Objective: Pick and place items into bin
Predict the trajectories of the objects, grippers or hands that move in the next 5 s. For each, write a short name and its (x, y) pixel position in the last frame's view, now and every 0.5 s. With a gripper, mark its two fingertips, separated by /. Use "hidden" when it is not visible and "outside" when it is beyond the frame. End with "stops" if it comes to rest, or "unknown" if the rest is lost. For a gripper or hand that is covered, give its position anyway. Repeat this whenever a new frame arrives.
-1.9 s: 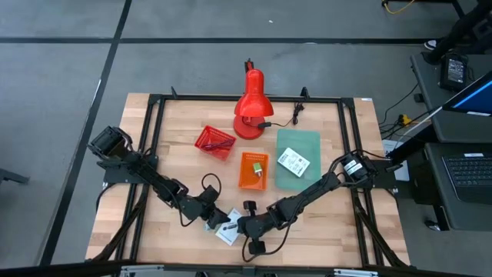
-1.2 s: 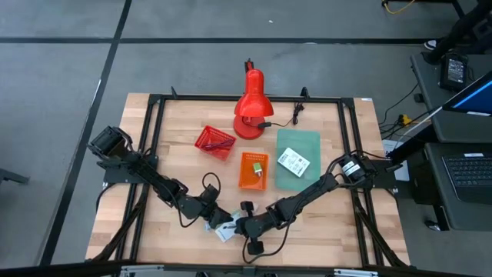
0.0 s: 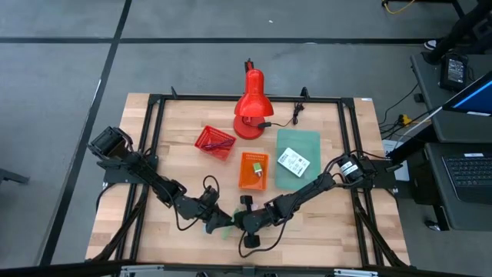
white and green box: (231, 223) (231, 222) (230, 222) (230, 222) (229, 221) (229, 220) (228, 219) (229, 213) (230, 211) stops
robot's left gripper: (232, 219)/(233, 224) (233, 217)/(234, 222) (233, 218)/(234, 223) (233, 218)/(234, 224) (227, 208)/(227, 216) (221, 208)/(222, 216) (220, 215)/(222, 224) (222, 214)/(226, 222) (224, 217)/(230, 226) stops
robot's right gripper: (233, 224)/(233, 224) (234, 226)/(234, 226) (234, 227)/(234, 227) (234, 227)/(234, 227) (237, 226)/(237, 226) (247, 224)/(247, 224) (251, 224)/(251, 224) (253, 227)/(253, 227) stops

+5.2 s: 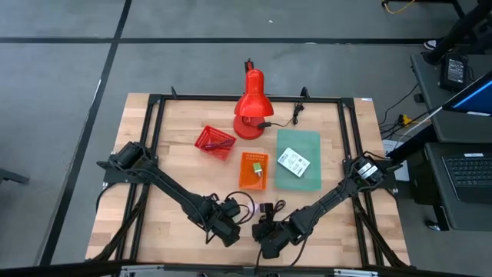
white and green box: (235, 212) (234, 213) (234, 202) (235, 190) (258, 187) (275, 183) (286, 174) (287, 168) (289, 163) (290, 159) (291, 159)
robot's left gripper: (228, 217)/(231, 224) (227, 217)/(228, 219) (227, 212)/(227, 214) (228, 189)/(228, 191) (253, 183)/(254, 185) (266, 179)/(266, 180) (279, 164)/(279, 166) (287, 154)/(287, 155) (286, 149)/(287, 151) (288, 150)/(288, 154) (273, 179)/(273, 180)
robot's right gripper: (254, 229)/(254, 229) (254, 229)/(254, 229) (256, 231)/(256, 231) (266, 232)/(266, 232) (285, 235)/(285, 235) (287, 237)/(287, 237) (286, 232)/(286, 232) (286, 224)/(286, 224) (288, 219)/(288, 219) (289, 217)/(289, 217) (287, 214)/(287, 214)

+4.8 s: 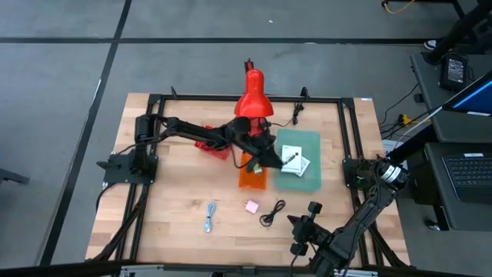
robot's left gripper: (284, 165)/(282, 167) (252, 200)/(252, 200) (245, 214)/(245, 214) (227, 208)/(227, 208) (218, 212)/(218, 212) (219, 209)/(219, 209) stops
robot's right gripper: (288, 216)/(288, 216) (287, 211)/(287, 211) (275, 214)/(275, 214) (265, 220)/(265, 220) (268, 216)/(268, 216) (273, 218)/(272, 214) (279, 216)/(277, 206) (280, 216)/(279, 207) (280, 214)/(279, 208) (280, 212)/(280, 210) (279, 209)/(279, 209)

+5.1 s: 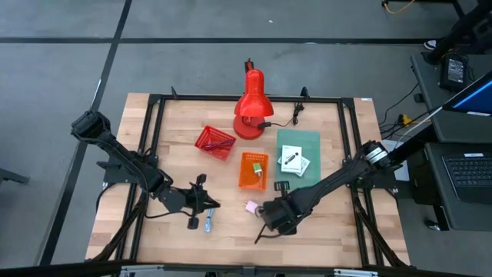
coiled black cable: (264, 209) (257, 210) (258, 207) (258, 200) (256, 195) (255, 191) (250, 181) (234, 156) (224, 138) (218, 139) (213, 140)
robot's left gripper: (221, 206)/(220, 206) (224, 199)/(223, 207) (238, 190)/(237, 200) (249, 191)/(248, 201) (258, 186)/(257, 195) (257, 193)/(257, 195) (252, 181)/(251, 182) (232, 157)/(232, 158) (218, 142)/(219, 143) (213, 140)/(214, 142) (213, 139)/(215, 144)
robot's right gripper: (277, 208)/(277, 208) (267, 209)/(267, 209) (260, 207)/(260, 207) (255, 195)/(255, 195) (253, 193)/(253, 193) (254, 194)/(254, 194) (253, 189)/(253, 184) (257, 181)/(257, 179) stops

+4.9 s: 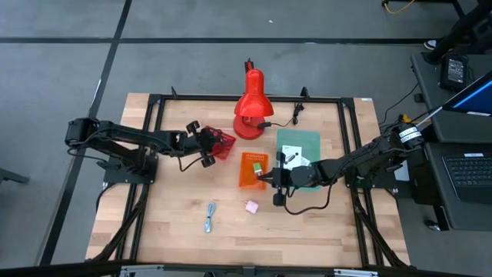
robot's left gripper: (213, 139)/(215, 144) (213, 139)/(215, 144) (223, 150)/(223, 151) (220, 183)/(220, 183) (220, 210)/(220, 210) (218, 213)/(218, 213) (213, 220)/(213, 220) stops
robot's right gripper: (257, 178)/(257, 178) (257, 178)/(257, 178) (257, 178)/(257, 178) (257, 178)/(257, 178) (255, 192)/(255, 192) (252, 211)/(252, 211) (253, 213)/(253, 211) (252, 219)/(255, 207) (251, 216)/(256, 205) (251, 215)/(256, 204) (247, 214)/(251, 203)

